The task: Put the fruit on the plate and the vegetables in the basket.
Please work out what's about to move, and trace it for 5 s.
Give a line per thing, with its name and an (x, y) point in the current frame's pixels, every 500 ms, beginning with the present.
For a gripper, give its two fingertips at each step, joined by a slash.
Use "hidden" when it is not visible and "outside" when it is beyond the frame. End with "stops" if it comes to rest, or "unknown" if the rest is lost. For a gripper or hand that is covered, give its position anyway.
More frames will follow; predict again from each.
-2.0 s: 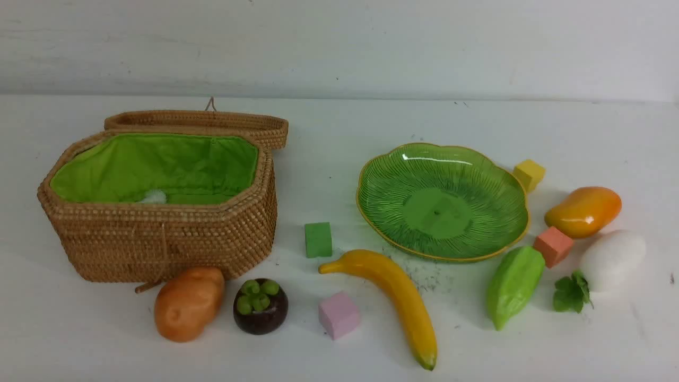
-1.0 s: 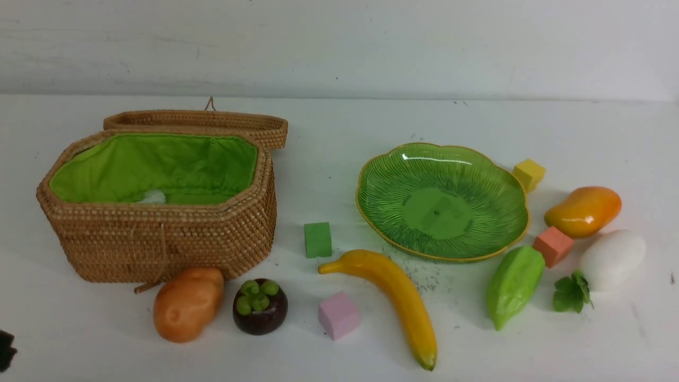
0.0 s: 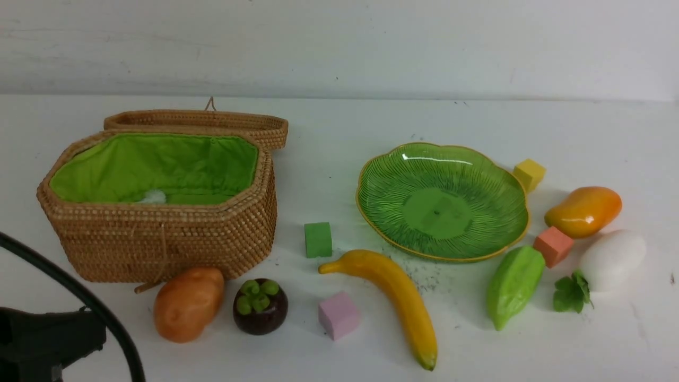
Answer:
orange-brown potato: (189, 303) (189, 303) (189, 303) (189, 303) (188, 303) (188, 303) (178, 309) (153, 328) (153, 207) (181, 125) (194, 128)
robot's left gripper: (96, 329)/(96, 329) (93, 327)/(93, 327) (142, 319)/(142, 319) (155, 303)/(204, 315) (155, 290)/(206, 311) (171, 280)/(217, 301) (169, 289)/(213, 308) (136, 310)/(186, 325) (95, 149)/(153, 185) (169, 117)/(209, 158) (166, 114)/(209, 155)

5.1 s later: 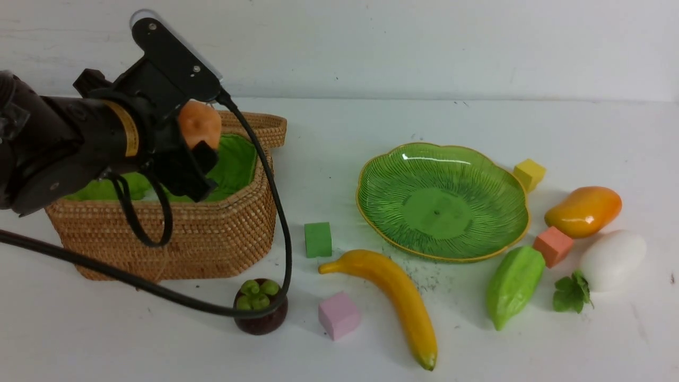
orange-brown potato: (193, 128) (189, 131) (182, 134) (177, 142) (166, 187) (134, 204) hidden hidden hidden hidden hidden
purple mangosteen: (260, 307) (260, 307) (260, 307) (260, 307) (260, 307) (260, 307) (260, 307) (260, 307) (276, 292) (302, 275) (300, 285)
robot's left gripper: (166, 114)/(209, 155) (161, 118)/(204, 159) (153, 115)/(194, 160) (149, 119)/(193, 156) (132, 109)/(192, 142) (131, 125)/(178, 140) (192, 254)/(218, 256) (238, 298)/(271, 309) (247, 297)/(298, 321) (247, 313)/(293, 332) (270, 288)/(318, 307)

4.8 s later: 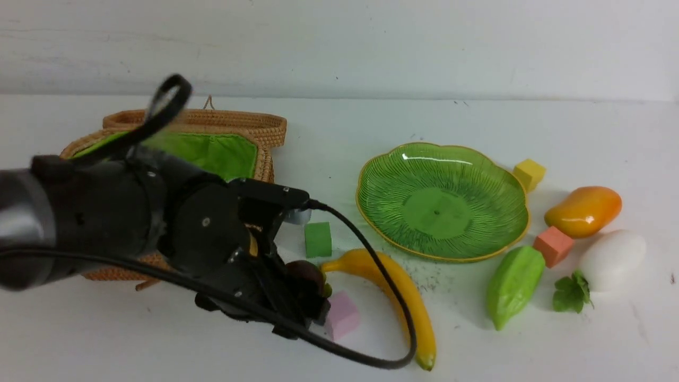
purple mangosteen: (303, 282) (296, 289) (296, 289) (296, 289) (298, 291) (299, 289) (328, 268) (443, 201) (470, 194) (475, 176) hidden
robot's left gripper: (255, 310)/(305, 327) (292, 259)/(337, 279) (301, 257)/(342, 281) (299, 247)/(337, 276) (299, 263)/(334, 293) (295, 270)/(327, 296) (287, 258)/(323, 283) (430, 161)/(472, 181) (438, 160)/(488, 179) (414, 201)/(415, 201) (386, 256)/(386, 256)

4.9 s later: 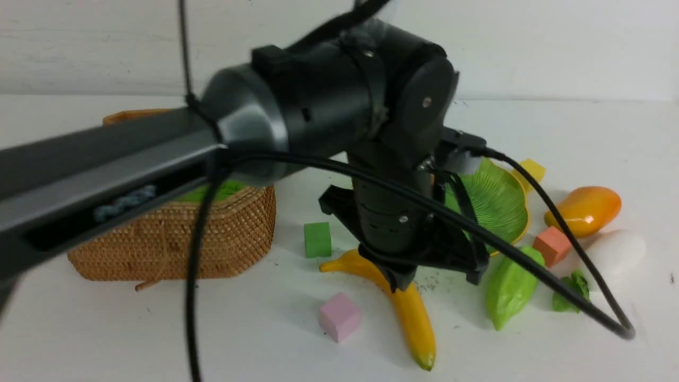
yellow banana: (395, 297) (395, 297) (395, 297) (395, 297) (393, 298) (400, 260) (452, 184) (496, 174) (459, 208) stops
green chayote: (515, 285) (515, 285) (515, 285) (515, 285) (515, 285) (515, 285) (515, 285) (516, 285) (515, 285) (521, 291) (528, 296)
robot's left gripper: (403, 278)/(403, 278) (224, 279)/(224, 279) (24, 321)/(24, 321) (33, 290)/(33, 290) outside outside outside outside outside outside outside
robot's right gripper: outside (633, 332)/(642, 328) (451, 316)/(456, 314) (416, 321)/(448, 308) (395, 334)/(427, 320) (402, 338)/(426, 328) (495, 169)/(521, 175) (485, 181)/(516, 195) (522, 194)/(559, 204) (511, 258)/(561, 277) (502, 277)/(547, 294)

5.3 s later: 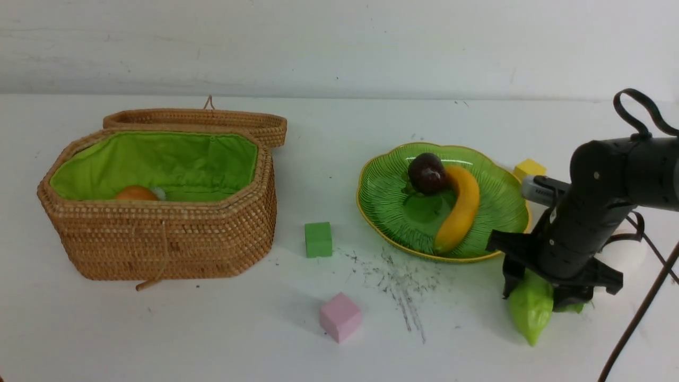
green chayote: (533, 299) (521, 283) (351, 190) (170, 125) (179, 173) (185, 202) stops
white radish with leaves: (605, 268) (608, 271) hidden hidden hidden (606, 266) (589, 236) (572, 205) (488, 185) (304, 179) (194, 176)
robot's right gripper: (507, 293)/(546, 305) (525, 304)/(568, 313) (264, 126)/(302, 119) (142, 139)/(190, 116) (349, 99)/(359, 94) (603, 199)/(626, 202) (593, 254)/(648, 274) (598, 281)/(645, 293) (326, 83)/(369, 84) (142, 107)/(192, 83) (291, 90)/(313, 78)

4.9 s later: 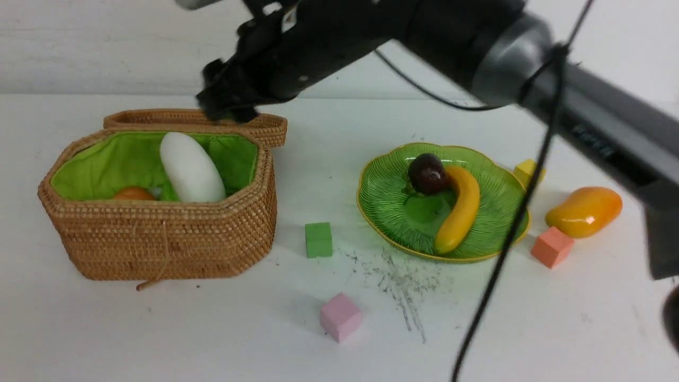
orange mango: (585, 212) (585, 212) (585, 212) (586, 212) (563, 210) (503, 204) (442, 198) (408, 198) (415, 208) stops
robot's right gripper: (213, 108)/(247, 88) (531, 114)/(533, 113) (594, 181)/(640, 209) (571, 192)/(612, 219) (564, 213)/(603, 236) (567, 183)/(609, 197) (387, 156)/(424, 155) (404, 169)/(447, 165) (552, 140)/(552, 140) (676, 364)/(677, 364) outside

